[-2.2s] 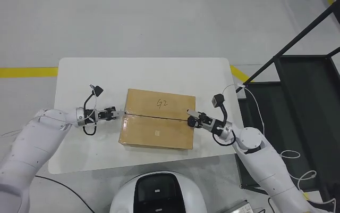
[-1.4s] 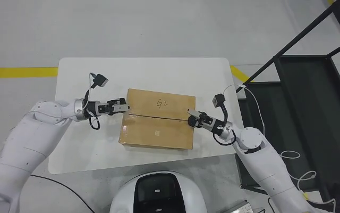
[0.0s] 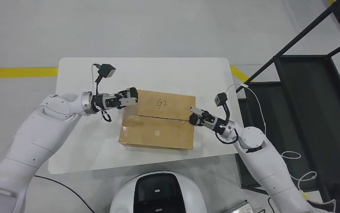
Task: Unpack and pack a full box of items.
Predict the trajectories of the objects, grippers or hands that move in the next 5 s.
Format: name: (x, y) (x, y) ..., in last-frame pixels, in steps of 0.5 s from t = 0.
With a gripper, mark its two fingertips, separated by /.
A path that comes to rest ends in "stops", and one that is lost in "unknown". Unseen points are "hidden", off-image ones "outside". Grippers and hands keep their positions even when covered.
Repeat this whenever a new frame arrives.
robot's left gripper: (140, 95)/(135, 102) (116, 99)/(120, 103) (124, 102)/(127, 107) (134, 102)/(131, 108) (148, 110)/(149, 120) (155, 112)/(158, 122) (156, 103)/(157, 115) (134, 85)/(130, 94) (100, 80)/(98, 83) (72, 77)/(67, 75) (72, 77)/(67, 75)
robot's right gripper: (192, 107)/(189, 116) (191, 108)/(189, 116) (192, 107)/(190, 115) (193, 106)/(191, 115) (199, 104)/(195, 113) (201, 102)/(196, 112) (201, 102)/(196, 112) (200, 103)/(196, 112) (196, 113)/(192, 112) (182, 126)/(186, 107) (180, 122)/(185, 104)

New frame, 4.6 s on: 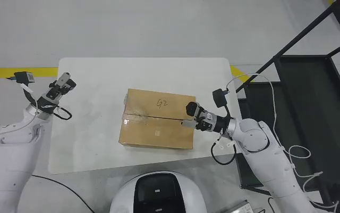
brown cardboard box: (158, 119) (158, 119) (158, 119) (158, 119) (158, 119) (159, 117) (160, 112) stops
robot's left gripper: (72, 77)/(67, 75) (72, 77)/(67, 75) (73, 78)/(69, 75) (77, 81)/(73, 78) (75, 82)/(72, 78) (74, 82)/(72, 78) (75, 80)/(73, 76) (68, 74)/(64, 69) (58, 71)/(53, 63) stops
robot's right gripper: (182, 125)/(186, 106) (171, 124)/(178, 104) (160, 137)/(163, 112) (190, 139)/(190, 128) (188, 167)/(184, 158) (184, 149)/(184, 146) (184, 151)/(180, 139) (158, 132)/(169, 106) (144, 135)/(158, 102) (141, 135)/(155, 103) (135, 126)/(151, 96)

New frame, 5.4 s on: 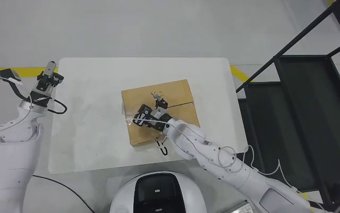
clear tape strip: (132, 112) (132, 112) (132, 112) (132, 112) (131, 112) (130, 108) (132, 105) (141, 106) (143, 107) (145, 110) (145, 111)
robot's right gripper: (136, 120)/(154, 92) (141, 113)/(163, 86) (132, 124)/(150, 92) (131, 123)/(146, 93) (134, 117)/(148, 93) (138, 108)/(138, 108) (143, 106)/(143, 106) (151, 104)/(151, 103) (153, 104)/(153, 103) (159, 107)/(159, 107) (146, 120)/(164, 96)

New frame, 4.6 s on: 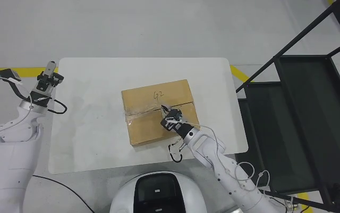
clear tape strip: (145, 110) (145, 111) (142, 110) (142, 110) (143, 110) (149, 109) (151, 109) (151, 109) (151, 109) (149, 106) (150, 104)
robot's right gripper: (159, 108)/(159, 108) (145, 123)/(164, 95) (141, 118)/(160, 89) (142, 118)/(160, 90) (149, 111)/(169, 85) (165, 107)/(189, 86) (157, 114)/(180, 91) (159, 110)/(176, 93) (168, 104)/(168, 104) (162, 96)/(162, 96) (163, 91)/(164, 91)

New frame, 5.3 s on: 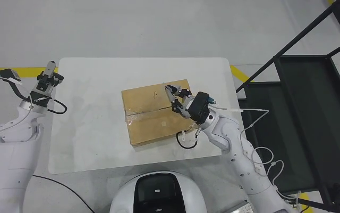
clear tape strip: (151, 103) (151, 106) (153, 105) (156, 106) (158, 108) (159, 108) (159, 108) (158, 110) stops
robot's right gripper: (162, 90)/(163, 89) (159, 94)/(159, 94) (167, 91)/(167, 90) (178, 91)/(178, 91) (183, 99)/(183, 99) (181, 96)/(181, 96) (181, 98)/(181, 98) (167, 99)/(167, 99) (165, 112)/(165, 111) (149, 115)/(149, 114) (144, 123)/(146, 107)

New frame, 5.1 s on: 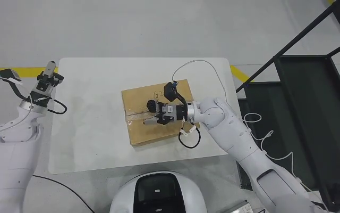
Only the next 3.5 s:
robot's right gripper: (145, 125)/(147, 106) (137, 118)/(133, 109) (128, 112)/(131, 113) (120, 112)/(130, 114) (135, 105)/(143, 110) (166, 94)/(169, 103) (188, 90)/(187, 100) (224, 91)/(212, 88)

